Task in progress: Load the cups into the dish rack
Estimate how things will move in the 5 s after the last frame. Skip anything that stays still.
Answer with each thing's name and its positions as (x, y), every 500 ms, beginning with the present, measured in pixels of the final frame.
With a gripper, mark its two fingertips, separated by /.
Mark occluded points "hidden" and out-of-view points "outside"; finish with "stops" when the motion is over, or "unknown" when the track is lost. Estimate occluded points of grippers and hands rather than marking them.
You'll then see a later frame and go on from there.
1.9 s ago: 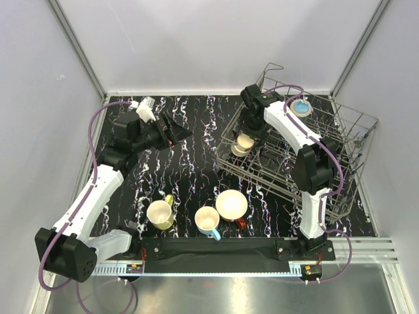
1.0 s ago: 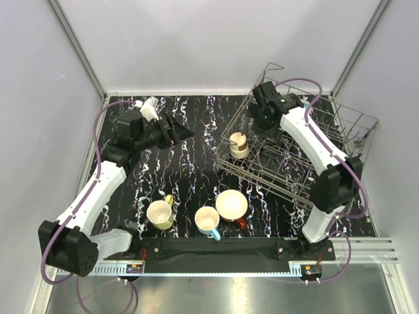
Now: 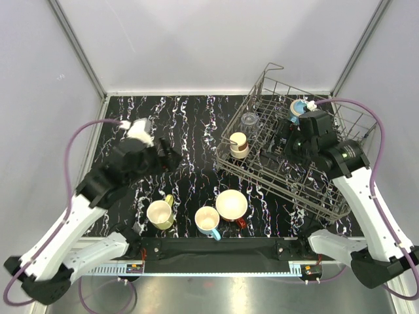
yellow mug: (161, 214) (161, 214) (161, 214) (161, 214) (161, 214) (160, 215) (167, 199) (187, 167) (229, 174) (236, 172) (239, 166)
robot's left gripper: (162, 159)/(182, 157) (146, 180)/(166, 175) (147, 193)/(163, 188) (151, 201)/(163, 196) (157, 209)/(171, 204) (162, 217)/(175, 212) (169, 212)/(170, 212) (192, 166)/(193, 166) (229, 179)/(230, 179) (234, 170)/(234, 171) (236, 161)/(236, 161)
robot's right gripper: (265, 147)/(288, 157) (259, 153)/(280, 162) (259, 155)/(279, 165) (258, 158)/(279, 166) (255, 157)/(276, 166) (255, 157)/(276, 166) (256, 160)/(276, 168) (250, 159)/(269, 167) (241, 164)/(252, 165) (245, 168)/(254, 163) (249, 163)/(258, 155)

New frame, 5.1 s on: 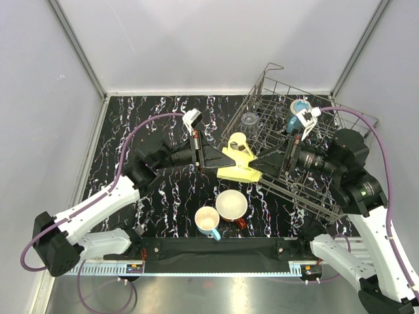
yellow mug: (240, 165) (236, 155) (236, 152) (237, 152) (237, 152) (237, 152) (243, 157) (279, 147) (312, 132) (334, 136) (339, 123)
robot's left gripper: (235, 161)/(235, 160) (229, 152)/(229, 152) (230, 149)/(229, 148) (230, 149)/(230, 148) (232, 148)/(231, 147) (233, 147)/(233, 146) (232, 165)/(231, 151) (194, 158)/(208, 157) (194, 163)/(210, 165) stops
robot's right gripper: (249, 162)/(258, 154) (253, 164)/(263, 156) (246, 158)/(253, 149) (245, 157)/(250, 149) (240, 158)/(246, 151) (238, 159)/(244, 153) (239, 163)/(250, 161) (272, 148)/(294, 155) (310, 125)/(332, 138) (328, 129)/(347, 142) (334, 116)/(352, 128)

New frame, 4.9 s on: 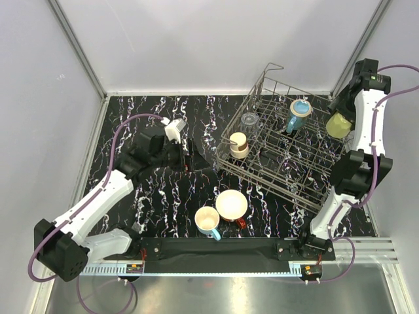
yellow mug: (340, 124) (335, 121) (333, 123) (329, 129) stops
robot's left gripper: (194, 164)/(209, 164) (194, 164)/(208, 164) (194, 164)/(208, 164) (194, 165)/(209, 165) (194, 165)/(209, 165) (194, 164)/(208, 164) (193, 164)/(207, 164) (185, 179)/(199, 181) (184, 209)/(197, 211) (189, 214)/(200, 215) (194, 215)/(195, 216)
robot's right gripper: (334, 116)/(352, 129) (330, 114)/(347, 126) (328, 116)/(344, 128) (324, 122)/(340, 133) (322, 124)/(340, 136) (328, 122)/(347, 134) (290, 141)/(310, 155) (276, 165)/(294, 179) (271, 165)/(289, 178) (271, 167)/(288, 179) (266, 166)/(283, 178)

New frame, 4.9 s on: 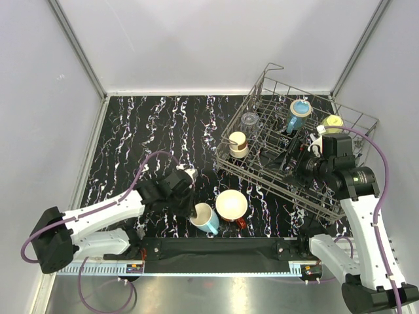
light blue mug: (204, 218) (198, 202) (213, 174) (216, 156) (223, 144) (231, 141) (251, 144) (278, 140) (308, 142) hidden hidden
robot's left gripper: (195, 215)/(196, 215) (187, 198)/(188, 198) (203, 164)/(203, 164) (203, 147)/(204, 147) (210, 137)/(211, 137) (215, 138)/(216, 138) (194, 143)/(212, 148) (181, 140)/(202, 148) (192, 152)/(213, 161) stops
robot's right gripper: (267, 167)/(283, 179) (264, 166)/(280, 178) (242, 161)/(254, 171) (219, 160)/(228, 167) (219, 156)/(220, 162) (220, 159)/(220, 160) (239, 160)/(240, 161) (271, 157)/(273, 159) (303, 156)/(305, 158) (316, 164)/(318, 166) (313, 158)/(315, 159)

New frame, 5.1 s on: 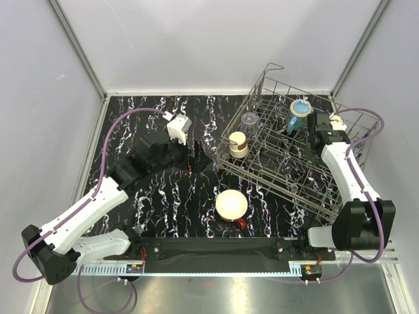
robot's left gripper: (192, 152)/(211, 159) (192, 152)/(212, 160) (193, 153)/(212, 160) (194, 154)/(213, 162) (199, 160)/(217, 167) (200, 180)/(216, 185) (205, 195)/(220, 199) (208, 202)/(223, 206) (215, 204)/(220, 206) (215, 206)/(216, 206) (215, 205)/(216, 205)
robot's right gripper: (312, 160)/(314, 161) (306, 169)/(308, 170) (297, 165)/(314, 175) (298, 162)/(318, 176) (294, 169)/(314, 184) (291, 172)/(309, 188) (290, 175)/(309, 191) (291, 179)/(310, 194) (291, 180)/(310, 196) (290, 182)/(309, 197) (280, 184)/(297, 199)

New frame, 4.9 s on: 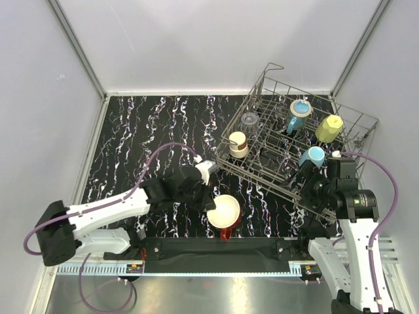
red mug with cream interior: (224, 213) (234, 190) (231, 152) (227, 145) (226, 146) (223, 147) (222, 142) (219, 139) (218, 140) (227, 143) (275, 141)
robot's left gripper: (214, 206)/(215, 206) (228, 178)/(229, 178) (220, 147)/(221, 147) (219, 142)/(220, 142) (218, 142)/(218, 142) (217, 144)/(217, 144) (214, 140)/(214, 140) (211, 137)/(211, 137) (210, 139)/(211, 139) (211, 149)/(217, 148) (194, 152)/(208, 154)
robot's right gripper: (282, 185)/(300, 200) (265, 173)/(275, 189) (237, 171)/(244, 181) (224, 162)/(228, 169) (231, 160)/(234, 166) (216, 161)/(218, 167) (215, 157)/(214, 163) (211, 157)/(210, 160) (206, 159)/(206, 162) (212, 163)/(212, 165) (260, 161)/(263, 163)

